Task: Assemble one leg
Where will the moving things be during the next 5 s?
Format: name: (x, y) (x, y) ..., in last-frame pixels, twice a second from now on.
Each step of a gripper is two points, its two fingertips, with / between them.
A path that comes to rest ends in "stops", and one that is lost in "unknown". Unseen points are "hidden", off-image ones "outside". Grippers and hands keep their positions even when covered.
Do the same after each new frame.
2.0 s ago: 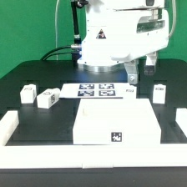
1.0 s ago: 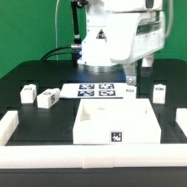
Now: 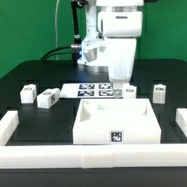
white square tabletop: (116, 121) (116, 121) (116, 121) (117, 122) (119, 122) (132, 127) (146, 129) stops
gripper: (116, 96)/(114, 86) (106, 111)/(105, 100) (110, 113)/(108, 102) (109, 109)/(108, 105) (108, 108)/(108, 107) (123, 112)/(123, 111) (133, 114)/(132, 113) (133, 119)/(131, 109) (134, 120)/(130, 108) (129, 105)/(128, 96) (126, 97)/(129, 89)

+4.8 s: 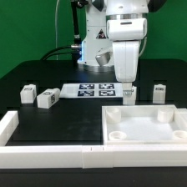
white table leg with tags: (160, 94) (160, 94) (160, 94) (160, 94) (160, 94) (160, 94) (160, 94) (159, 94) (159, 94) (158, 94) (160, 82)
gripper: (128, 96)/(128, 89) (121, 97)/(134, 89) (117, 93)/(144, 89) (133, 90)/(159, 89) (150, 89)/(177, 88) (147, 89)/(174, 88) (147, 87)/(173, 86) (147, 90)/(173, 90) (147, 92)/(171, 93) (153, 93)/(165, 93) (153, 86)/(165, 86)

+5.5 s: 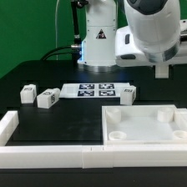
white square tabletop: (146, 129) (146, 129) (146, 129) (146, 129) (146, 129) (146, 129) (146, 129) (146, 129) (146, 129) (144, 128) (141, 128)
white table leg with tags: (161, 71) (159, 75) (158, 76) (162, 76) (170, 79) (176, 89) (184, 97) (185, 103) (183, 109) (181, 114) (177, 116)
gripper: (157, 68)/(169, 67) (156, 77)/(169, 76) (152, 72)/(165, 70) (153, 73)/(167, 71) (164, 77)/(179, 74) (164, 82)/(179, 80) (179, 94)/outside (177, 98)/outside (174, 104)/outside (174, 108)/outside (167, 113)/(184, 111)

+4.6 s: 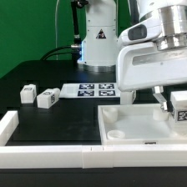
white table leg with tags: (181, 115) (176, 116) (176, 115) (176, 115) (176, 115) (176, 115) (176, 115) (178, 114) (178, 115) (180, 116) (182, 117)
gripper: (173, 110)/outside (166, 113)/(183, 111) (156, 115)/outside (155, 114)/outside (155, 109)/outside (162, 106)/outside (164, 110)/outside (169, 110)/(185, 106) (169, 109)/(185, 109) (177, 107)/outside (174, 106)/outside

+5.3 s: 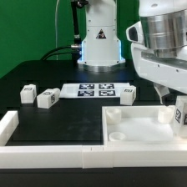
gripper: (169, 106)/outside (164, 111)/outside (163, 116)/outside (173, 114)/outside (176, 113)/outside (181, 111)/outside (177, 109)/outside (167, 113)/outside (165, 119)/outside (173, 119)/outside (174, 118)/outside

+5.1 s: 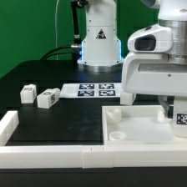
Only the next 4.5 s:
gripper: (174, 118)/outside (178, 116)/outside (178, 115)/outside (168, 116)/outside (164, 122)/outside (171, 122)/outside (174, 121)/outside (178, 120)/outside (182, 119)/outside (179, 116)/outside

